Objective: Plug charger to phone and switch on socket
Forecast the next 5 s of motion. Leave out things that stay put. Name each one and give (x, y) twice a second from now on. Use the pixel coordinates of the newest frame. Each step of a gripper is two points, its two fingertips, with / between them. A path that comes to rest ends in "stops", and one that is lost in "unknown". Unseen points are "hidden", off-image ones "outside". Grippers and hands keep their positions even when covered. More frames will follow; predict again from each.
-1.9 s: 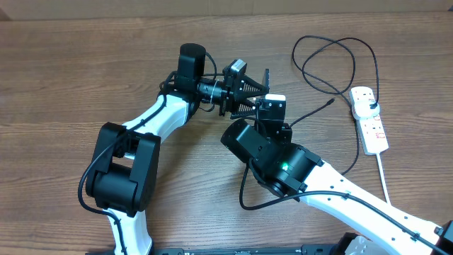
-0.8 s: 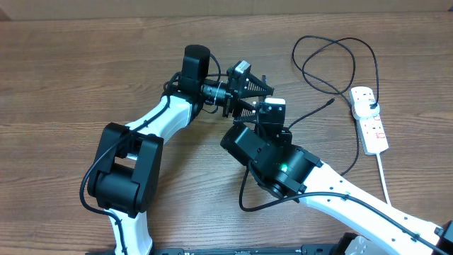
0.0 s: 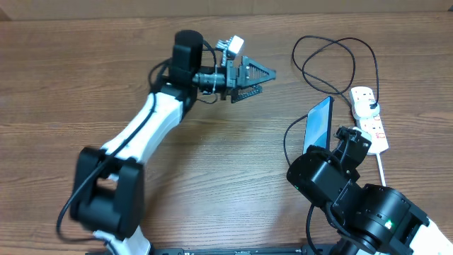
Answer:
blue-screen smartphone: (318, 127) (299, 130) (238, 126) (200, 143) (176, 153) (172, 154) (168, 153) (161, 155) (175, 146) (203, 124) (241, 122)
robot's left gripper: (257, 89)/(270, 77) (183, 101)/(214, 91) (117, 136)/(156, 122) (106, 165)/(145, 148) (108, 173)/(145, 156) (98, 196)/(136, 185) (81, 241)/(117, 228) (127, 199)/(158, 193) (148, 195)/(176, 195) (170, 175)/(190, 179) (183, 179)/(196, 182)
robot's right gripper: (315, 152)/(315, 152) (302, 153)/(302, 153) (231, 141)/(231, 141) (198, 159)/(198, 159) (187, 169)/(187, 169) (187, 164)/(187, 164) (185, 165)/(185, 165) (178, 168)/(178, 168) (196, 146)/(196, 146) (219, 134)/(219, 134) (253, 136)/(253, 136)

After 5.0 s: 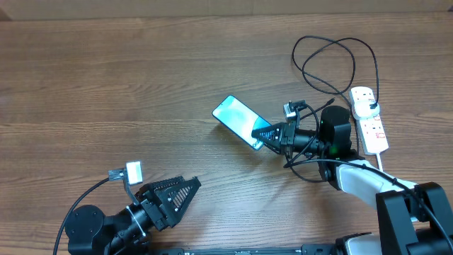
blue-screen smartphone: (242, 123) (231, 121) (208, 130) (188, 144) (182, 148) (176, 151) (173, 152) (173, 157) (184, 156) (198, 153) (213, 150)
robot's left gripper: (183, 179)/(196, 182) (185, 167)/(196, 173) (185, 166)/(191, 164) (178, 161)/(179, 151) (171, 155)/(170, 147) (169, 154)/(168, 148) (167, 152)/(167, 151) (169, 157)/(169, 157) (174, 162)/(174, 162) (195, 145)/(195, 145) (207, 146)/(207, 146)
robot's right gripper: (253, 135)/(253, 135) (246, 134)/(246, 134) (223, 142)/(223, 142) (204, 157)/(204, 157) (200, 160)/(200, 160) (191, 165)/(191, 165) (188, 167)/(188, 167) (188, 171)/(190, 175) (198, 163)/(204, 167) (246, 141)/(256, 149) (306, 99)/(321, 112)

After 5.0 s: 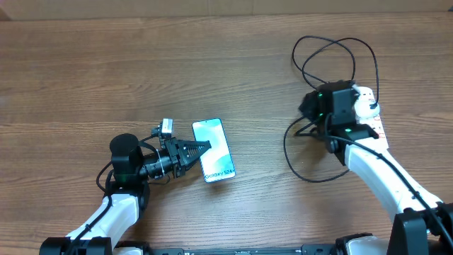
blue-screen smartphone: (214, 150) (213, 150) (213, 149) (212, 148) (213, 148) (213, 147) (213, 143) (212, 132) (210, 119) stops
black charger cable: (331, 97) (331, 97) (331, 97) (331, 97) (329, 99) (327, 104) (326, 110) (323, 118) (318, 122) (315, 121) (313, 121)
robot's left gripper: (207, 146)/(207, 146) (207, 146)/(207, 146) (207, 145)/(207, 145) (206, 144)/(206, 144) (206, 144)/(206, 144) (207, 145)/(207, 145) (207, 142)/(207, 142) (207, 129)/(207, 129) (204, 114)/(204, 114) stops
robot's right gripper: (310, 97)/(325, 111) (323, 92)/(337, 105) (320, 103)/(334, 114) (322, 101)/(333, 109) (319, 106)/(322, 109) (292, 124)/(292, 124) (276, 151)/(276, 151) (268, 172)/(268, 172) (252, 178)/(252, 178) (234, 186)/(234, 186) (229, 175)/(229, 175)

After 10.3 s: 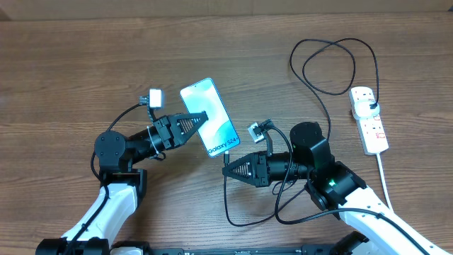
blue-screen smartphone: (210, 118) (211, 120) (212, 124) (212, 124) (213, 128) (213, 129) (213, 128) (199, 120) (193, 117) (198, 119) (202, 121)
black charger cable: (308, 118) (308, 118) (308, 118) (311, 119) (316, 117) stops
robot's left gripper: (207, 119)/(207, 119) (209, 123)/(209, 123) (209, 130)/(209, 130) (208, 125)/(208, 125) (209, 132)/(209, 132) (210, 135)/(210, 135) (209, 131)/(209, 131) (192, 124)/(192, 124) (197, 123)/(197, 123) stops
robot's right gripper: (225, 170)/(225, 170) (227, 174)/(227, 174) (230, 171)/(230, 171) (239, 175)/(239, 175) (257, 151)/(277, 153) (260, 141)/(283, 144) (274, 143)/(288, 147) (259, 145)/(279, 150) (249, 149)/(267, 152) (242, 150)/(259, 153) (238, 148)/(246, 150)

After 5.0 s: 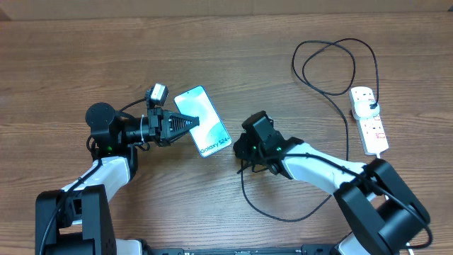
robot's right gripper: (238, 148)/(246, 150) (241, 154)/(241, 154) (252, 167)/(252, 167) (239, 177)/(239, 177) (225, 169)/(225, 169) (223, 165)/(223, 165) (224, 167)/(224, 167) (227, 164)/(227, 164) stops

